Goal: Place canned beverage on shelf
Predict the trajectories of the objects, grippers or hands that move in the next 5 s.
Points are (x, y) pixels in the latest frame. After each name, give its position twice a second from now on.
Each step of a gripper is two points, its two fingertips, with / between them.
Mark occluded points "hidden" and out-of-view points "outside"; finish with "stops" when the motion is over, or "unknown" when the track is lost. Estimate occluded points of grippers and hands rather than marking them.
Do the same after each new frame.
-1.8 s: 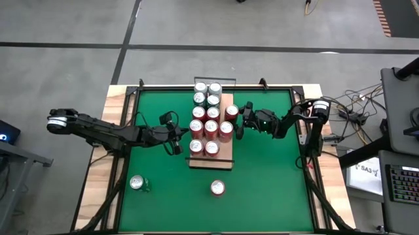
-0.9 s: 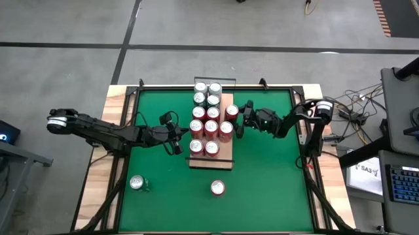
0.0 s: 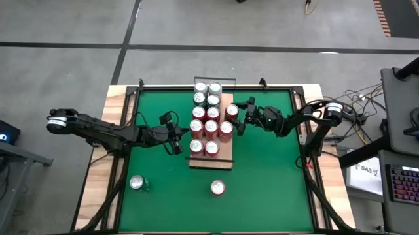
robot's left gripper: (188, 130)/(188, 130) (188, 130)/(188, 130) (188, 130)/(188, 130) (189, 130)/(189, 130) (189, 130)/(189, 130) (189, 130)/(189, 130) (189, 130)/(189, 130) (187, 132)/(187, 132) (184, 145)/(184, 145) (183, 158)/(183, 158) (157, 180)/(157, 180)
robot's right gripper: (226, 116)/(231, 104) (227, 113)/(232, 101) (232, 108)/(237, 98) (244, 105)/(245, 104) (237, 111)/(237, 111) (234, 113)/(234, 113) (233, 114)/(233, 114) (237, 112)/(237, 112) (239, 119)/(239, 119) (238, 137)/(238, 137) (233, 148)/(233, 148)

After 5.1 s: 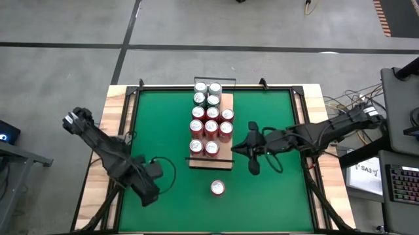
green Sprite can: hidden (139, 183) (139, 183) (139, 183) (139, 183) (140, 184) (153, 186) (172, 186) (178, 186) (179, 189) (183, 193)
robot's left gripper: (151, 184)/(151, 185) (134, 181)/(136, 192) (134, 175)/(138, 190) (135, 175)/(139, 190) (137, 176)/(141, 190) (137, 178)/(141, 190) (149, 182)/(152, 197) (166, 175)/(167, 191) (172, 180)/(172, 194) (174, 181)/(174, 196) (178, 185)/(178, 201)
robot's right gripper: (231, 150)/(231, 150) (222, 152)/(222, 152) (222, 152)/(222, 152) (223, 153)/(223, 153) (223, 153)/(223, 153) (223, 153)/(223, 153) (221, 152)/(221, 152) (211, 167)/(211, 167) (206, 168)/(206, 167) (209, 187)/(205, 173) (206, 204)/(199, 185)

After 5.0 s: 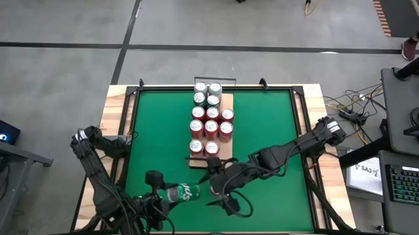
green Sprite can: (183, 193) (192, 191) (199, 191) (204, 190) (208, 182) (221, 148) (227, 115) (232, 99) (238, 90) (241, 93) (237, 94)
robot's left gripper: (178, 185)/(178, 201) (186, 183)/(186, 198) (193, 184)/(193, 199) (200, 184)/(199, 198) (200, 177)/(200, 195) (202, 173)/(199, 190) (210, 151)/(204, 172) (213, 136)/(209, 157) (198, 121)/(202, 142) (195, 112)/(200, 132) (191, 106)/(199, 124)
robot's right gripper: (206, 204)/(199, 185) (204, 204)/(198, 184) (206, 202)/(200, 183) (206, 202)/(200, 183) (206, 197)/(200, 180) (217, 156)/(219, 139) (221, 125)/(224, 110) (225, 105)/(228, 92) (230, 94)/(235, 83) (234, 96)/(239, 87) (231, 96)/(236, 88)

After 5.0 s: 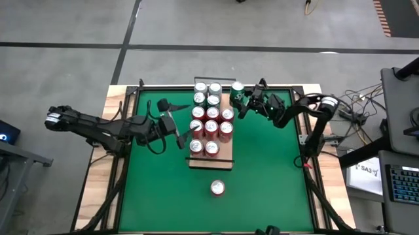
green Sprite can: (237, 94) (236, 96) (234, 99) (234, 99) stops
robot's left gripper: (191, 106)/(199, 124) (191, 99)/(199, 116) stops
robot's right gripper: (231, 96)/(236, 88) (230, 99)/(235, 91) (229, 102)/(234, 93) (228, 102)/(233, 93) (227, 101)/(232, 92) (225, 103)/(230, 94) (224, 104)/(229, 95) (224, 106)/(230, 96) (224, 106)/(230, 96) (224, 103)/(230, 93) (225, 100)/(231, 90)

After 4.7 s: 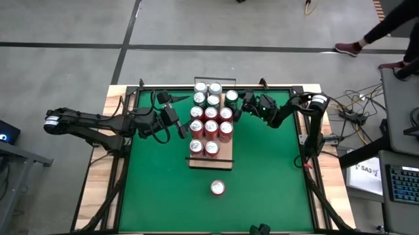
robot's left gripper: (190, 97)/(198, 114) (190, 97)/(198, 114) (190, 97)/(198, 114) (190, 97)/(198, 115) (190, 98)/(196, 113) (193, 101)/(194, 105) (191, 105)/(191, 105) stops
robot's right gripper: (224, 101)/(230, 92) (225, 98)/(231, 88) (229, 92)/(235, 82) (242, 89)/(247, 84) (243, 90)/(243, 90) (238, 90)/(238, 90) (237, 91)/(237, 91) (237, 94)/(237, 94) (235, 98)/(235, 98) (234, 102)/(234, 102) (229, 94)/(229, 94)

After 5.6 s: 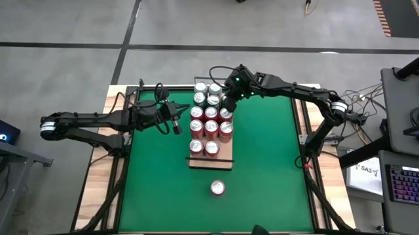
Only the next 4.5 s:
robot's right gripper: (225, 95)/(225, 95) (224, 95)/(224, 95) (225, 92)/(225, 92) (233, 89)/(233, 89) (233, 95)/(233, 95) (233, 98)/(233, 98) (234, 95)/(234, 95) (224, 96)/(224, 96) (226, 94)/(226, 94) (228, 94)/(228, 94)

